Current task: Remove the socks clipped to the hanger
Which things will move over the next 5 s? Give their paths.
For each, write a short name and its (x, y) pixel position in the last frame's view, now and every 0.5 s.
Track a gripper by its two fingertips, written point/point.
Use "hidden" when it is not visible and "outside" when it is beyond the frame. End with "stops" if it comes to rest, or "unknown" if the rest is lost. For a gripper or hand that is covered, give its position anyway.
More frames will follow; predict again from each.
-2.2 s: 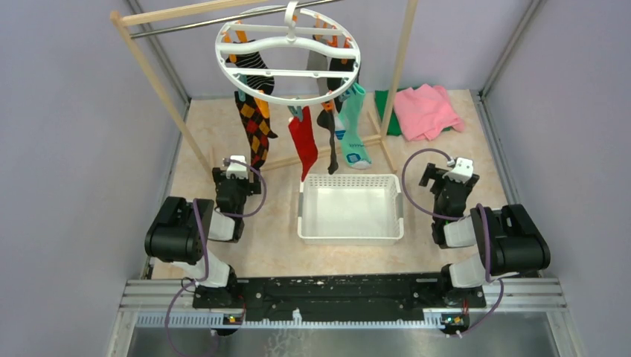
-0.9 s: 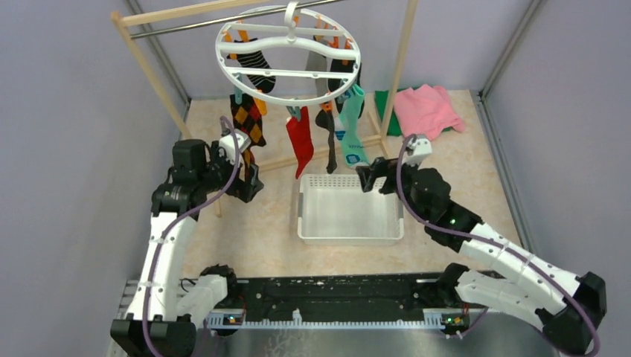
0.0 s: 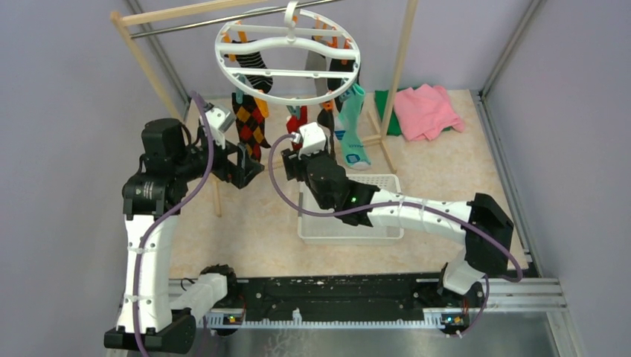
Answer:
red sock: (297, 136) (301, 156) (290, 167) (283, 173) (286, 170) (288, 172) (290, 170) (293, 186) (303, 208) (320, 215) (331, 222)
dark brown sock: (328, 136) (329, 134) (331, 133) (332, 133) (329, 138) (328, 140) (329, 140) (330, 140) (331, 140) (335, 134) (341, 124)
black striped sock: (255, 67) (254, 67) (252, 68) (250, 69) (252, 67) (255, 68) (254, 68) (252, 68) (252, 69) (246, 74) (238, 78)
grey sock: (317, 67) (317, 67) (315, 71) (314, 73) (319, 70) (319, 70) (317, 71) (316, 71) (315, 71) (311, 75) (305, 81)
robot's left gripper: (238, 149)/(262, 166) (246, 152)/(268, 169) (266, 163)/(279, 183) (274, 173)/(280, 185) (278, 174)/(279, 175) (279, 176)/(279, 176) (283, 174)/(283, 175) (291, 182)/(291, 182) (304, 201)/(304, 202) (308, 198)/(318, 218) (290, 197)/(302, 221)
robot's right gripper: (286, 152)/(306, 144) (301, 163)/(302, 162) (286, 178)/(287, 177) (279, 179)/(281, 177) (277, 153)/(298, 141) (274, 124)/(298, 113) (273, 116)/(290, 108) (279, 112)/(284, 110) (281, 114)/(286, 112) (283, 122)/(301, 116) (320, 152)/(342, 144)

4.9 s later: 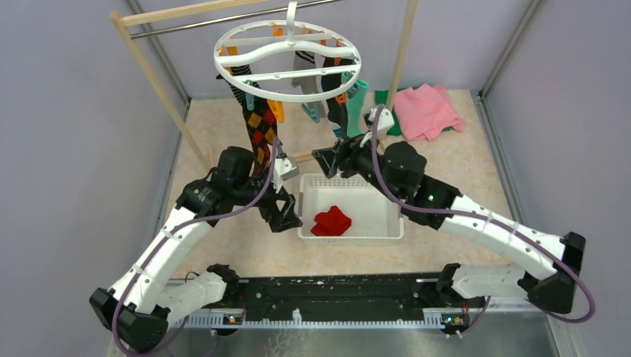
dark brown sock: (340, 124) (347, 120) (335, 127) (320, 134) (309, 142) (310, 146) (309, 146) (309, 146) (309, 146) (306, 147) (301, 148)
teal sock: (353, 116) (350, 116) (350, 119) (349, 123) (349, 127) (348, 132) (350, 129) (350, 131) (348, 135) (344, 135) (341, 136)
black sock: (332, 76) (332, 76) (337, 79) (342, 83) (347, 87) (345, 85) (341, 79) (340, 81) (342, 88) (338, 90) (336, 89)
argyle sock: (259, 124) (269, 117) (261, 116) (252, 114) (244, 112) (248, 113) (250, 117) (249, 116) (243, 113) (241, 110) (239, 109)
black striped sock: (239, 78) (238, 77) (244, 73) (252, 67) (258, 64) (258, 68) (253, 68) (253, 69) (257, 66) (252, 64) (251, 65)
grey sock: (306, 81) (299, 81) (306, 77) (316, 74) stops
robot's left gripper: (290, 200)/(302, 223) (291, 189)/(303, 214) (292, 184)/(304, 209) (294, 171)/(309, 195) (290, 160)/(307, 182) (298, 169)/(298, 169) (296, 171)/(296, 171) (298, 172)/(298, 172) (298, 172)/(298, 172) (296, 172)/(296, 172) (294, 180)/(294, 180)
robot's right gripper: (314, 150)/(335, 142) (343, 135)/(366, 129) (338, 129)/(339, 129) (310, 148)/(311, 147) (296, 156)/(296, 155) (297, 155)/(309, 148) (313, 124)/(333, 114) (312, 113)/(335, 103) (306, 105)/(321, 99) (305, 102)/(308, 101) (297, 109)/(310, 103)

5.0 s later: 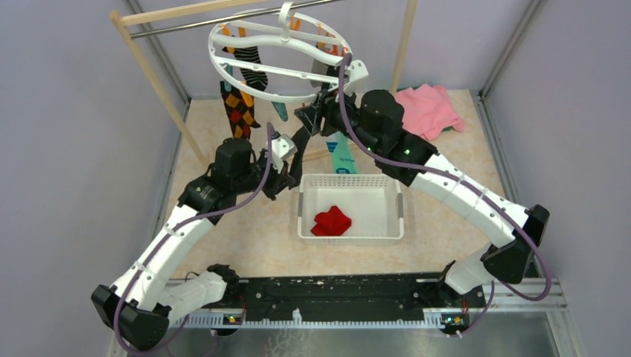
dark brown sock: (301, 148) (301, 149) (301, 149) (300, 149) (299, 164) (303, 182) (325, 205) (337, 217) stops
teal sock: (341, 136) (343, 136) hidden hidden hidden (344, 135) (344, 134) (344, 134) (340, 135) (313, 148) (302, 174)
black sock: (336, 89) (337, 88) (336, 89) (336, 90) (335, 94) (341, 95) (344, 95) (344, 93) (344, 90) (343, 102) (352, 115)
argyle sock: (239, 108) (246, 114) (246, 114) (243, 112) (243, 112) (245, 114) (246, 118) (246, 118) (246, 115) (242, 105) (255, 95)
black striped sock: (250, 65) (251, 66) (249, 66) (248, 66) (249, 66) (259, 68) (259, 68) (254, 68) (252, 69) (261, 71) (300, 68)
grey sock: (319, 73) (317, 73) (316, 73) (316, 73) (318, 73) (323, 74) (321, 77) (319, 79) (319, 78) (328, 82) (353, 93)
robot's left gripper: (294, 180)/(294, 180) (294, 181)/(294, 181) (295, 175)/(295, 175) (296, 173)/(296, 173) (294, 177)/(294, 177) (296, 186)/(296, 186) (319, 200)/(320, 202) (306, 189)/(317, 216) (290, 177)/(303, 202) (285, 165)/(302, 189) (281, 156)/(300, 181)
robot's right gripper: (296, 110)/(310, 104) (298, 108)/(313, 102) (297, 105)/(319, 100) (298, 101)/(317, 98) (305, 100)/(307, 100) (288, 115)/(311, 110) (348, 146)/(372, 143) (344, 133)/(365, 129) (341, 121)/(341, 120) (304, 152)/(305, 151) (293, 159)/(294, 158)

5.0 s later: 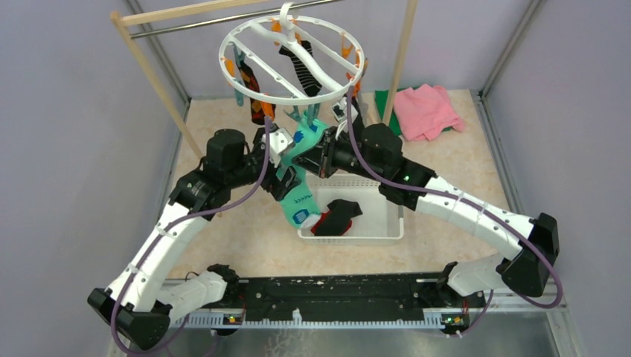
teal sock: (301, 176) (305, 166) (306, 165) (308, 163) (308, 162) (320, 189) (330, 209) (333, 218) (326, 220) (331, 219) (340, 216)
black sock: (353, 116) (343, 119) (344, 127) (350, 128) (349, 126) (348, 125) (350, 120) (348, 115) (345, 115) (351, 112) (354, 109)
argyle sock: (256, 95) (245, 98) (248, 98) (250, 98) (248, 100) (245, 95) (241, 98) (242, 108) (247, 107) (244, 111) (244, 114)
black striped sock: (303, 68) (296, 65) (298, 64) (296, 65) (289, 66) (292, 60) (293, 62) (288, 68) (278, 61) (275, 69) (269, 70)
grey sock: (355, 94) (352, 95) (353, 93) (353, 91) (352, 89) (350, 85) (351, 86) (351, 90) (341, 91) (338, 98) (335, 97)
robot's left gripper: (282, 156)/(300, 181) (295, 171)/(296, 172) (297, 172)/(298, 173) (298, 171)/(299, 172) (298, 171)/(299, 172) (310, 201)/(310, 202) (313, 192)/(321, 220) (306, 185)/(314, 215) (301, 189)/(309, 219) (300, 182)/(308, 213) (298, 182)/(307, 213)
robot's right gripper: (293, 159)/(294, 159) (293, 159)/(304, 153) (306, 115)/(323, 107) (300, 116)/(312, 111) (303, 109)/(305, 108) (300, 114)/(303, 112) (297, 117)/(307, 113) (321, 152)/(337, 147) (335, 220)/(345, 217) (350, 218)/(357, 218) (354, 153)/(378, 150)

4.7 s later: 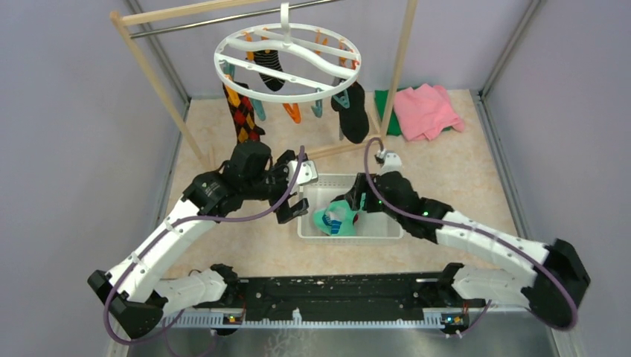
black sock: (352, 111) (355, 107) (348, 106) (348, 100) (356, 97) (346, 91) (341, 88) (336, 85) (332, 86) (336, 107) (329, 134)
black striped sock: (269, 68) (269, 72) (266, 76) (260, 75) (259, 79) (253, 79) (248, 79) (243, 79) (241, 79) (249, 78) (275, 72)
grey sock: (340, 99) (330, 96) (333, 98) (328, 92) (323, 92) (316, 85) (312, 83) (309, 82) (308, 82) (322, 87) (342, 93)
robot's left gripper: (298, 181)/(307, 212) (298, 182)/(307, 213) (296, 184)/(305, 215) (296, 184)/(305, 215) (297, 180)/(307, 211) (295, 180)/(305, 211) (294, 180)/(305, 211) (279, 157)/(295, 186) (250, 138)/(271, 162) (254, 141)/(276, 165) (268, 159)/(285, 190)
robot's right gripper: (347, 195)/(366, 194) (355, 141)/(377, 135) (351, 112)/(370, 103) (347, 108)/(347, 107) (353, 112)/(369, 103) (340, 101)/(357, 92) (346, 84)/(348, 82) (340, 85)/(363, 73) (334, 78)/(338, 75) (345, 92)/(346, 92) (333, 122)/(333, 122)

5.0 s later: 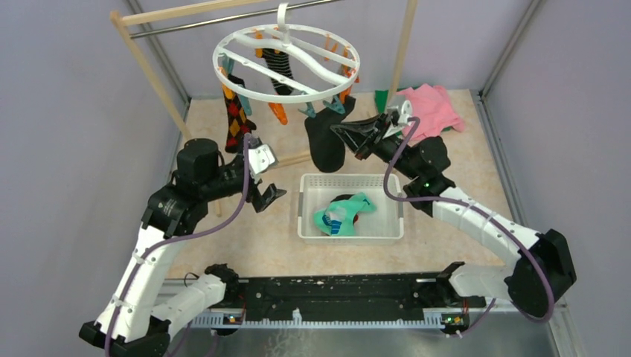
black sock: (327, 136) (303, 164) (301, 169) (297, 173) (295, 164) (300, 168) (302, 166) (304, 166) (303, 169) (303, 180) (304, 187)
argyle sock: (237, 113) (269, 70) (287, 71) (278, 71) (269, 80) (264, 75) (266, 77) (269, 72) (269, 72) (268, 75) (263, 78)
black striped sock: (278, 71) (330, 66) (351, 79) (337, 65) (333, 68) (327, 65) (326, 66) (334, 65) (332, 64) (332, 64) (322, 65)
grey sock: (343, 94) (354, 122) (324, 132) (343, 129) (342, 126) (350, 123) (352, 126) (350, 123) (347, 124) (343, 129) (341, 133)
robot's left gripper: (269, 160)/(285, 191) (284, 166)/(296, 197) (288, 162)/(299, 191) (293, 173)/(302, 197) (295, 173)/(295, 173) (298, 175)/(298, 175) (300, 175)/(300, 175) (302, 173)/(302, 173) (302, 173)/(302, 173) (301, 185)/(301, 185) (307, 189)/(307, 189)
robot's right gripper: (332, 124)/(332, 123) (307, 158)/(307, 157) (303, 156)/(303, 155) (298, 159)/(298, 158) (301, 161)/(308, 152) (293, 129)/(321, 115) (294, 123)/(319, 114) (295, 111)/(309, 107) (298, 108)/(299, 107) (293, 108)/(296, 107) (312, 142)/(339, 128)

